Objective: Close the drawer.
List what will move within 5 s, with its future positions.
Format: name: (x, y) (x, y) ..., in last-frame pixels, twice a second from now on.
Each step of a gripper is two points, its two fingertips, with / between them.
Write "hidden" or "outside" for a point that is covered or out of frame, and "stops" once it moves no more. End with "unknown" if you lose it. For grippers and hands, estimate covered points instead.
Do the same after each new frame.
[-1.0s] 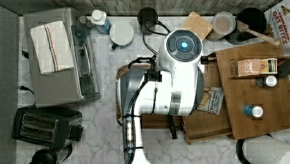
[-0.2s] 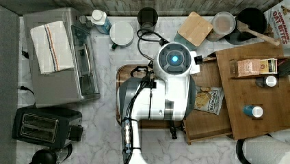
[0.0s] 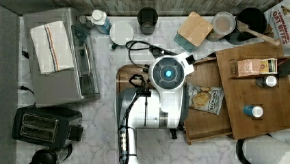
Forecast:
wooden drawer with black handle: (203, 99) (203, 99) (203, 99) (203, 99) (203, 99) (204, 99) (210, 98) (219, 95) (231, 93) (241, 91) (241, 91)
bag of potato chips: (203, 98) (203, 98) (203, 98) (203, 98) (203, 98) (205, 98) (211, 97) hidden hidden hidden hidden
gripper: (162, 75)/(158, 74) (153, 87)/(149, 87) (155, 98)/(151, 99) (151, 109)/(148, 110) (154, 111)/(151, 111) (163, 106)/(160, 108) (170, 106)/(167, 108) (182, 100)/(179, 102) (200, 94)/(196, 95) (206, 92)/(203, 94) (207, 92)/(203, 93)

